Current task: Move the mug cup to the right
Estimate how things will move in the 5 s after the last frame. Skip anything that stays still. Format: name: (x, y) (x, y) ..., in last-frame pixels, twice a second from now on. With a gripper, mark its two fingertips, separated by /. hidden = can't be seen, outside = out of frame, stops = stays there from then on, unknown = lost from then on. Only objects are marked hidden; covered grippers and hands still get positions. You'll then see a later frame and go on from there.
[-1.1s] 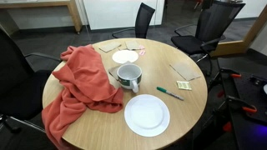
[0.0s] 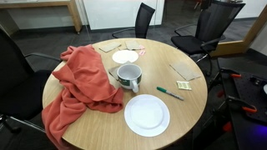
white and green mug: (129, 77) (129, 77) (129, 77) (129, 77) (129, 77) (129, 77) (129, 77) (129, 77) (129, 77) (130, 75) (133, 71)
gripper: (206, 6)/(204, 8) (185, 14)/(180, 17) (164, 26)/(157, 32) (153, 38)/(144, 45) (145, 49)/(136, 55) (142, 56)/(133, 63) (141, 60)/(132, 68) (141, 62)/(132, 70) (142, 65)/(134, 73) (140, 70)/(137, 73) (138, 71)/(137, 72)

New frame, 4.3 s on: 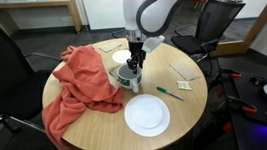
white and green mug: (129, 77) (132, 73) (134, 69) (137, 64) (146, 48) (152, 42) (154, 44) (157, 46) (158, 48) stops
gripper: (141, 68)/(135, 74) (138, 71)/(137, 72) (138, 70)/(138, 71) (144, 59)/(143, 59) (153, 43)/(152, 44) (160, 39)/(159, 39) (161, 39)/(160, 40) (164, 42)/(163, 43) (165, 44)/(164, 45) stops

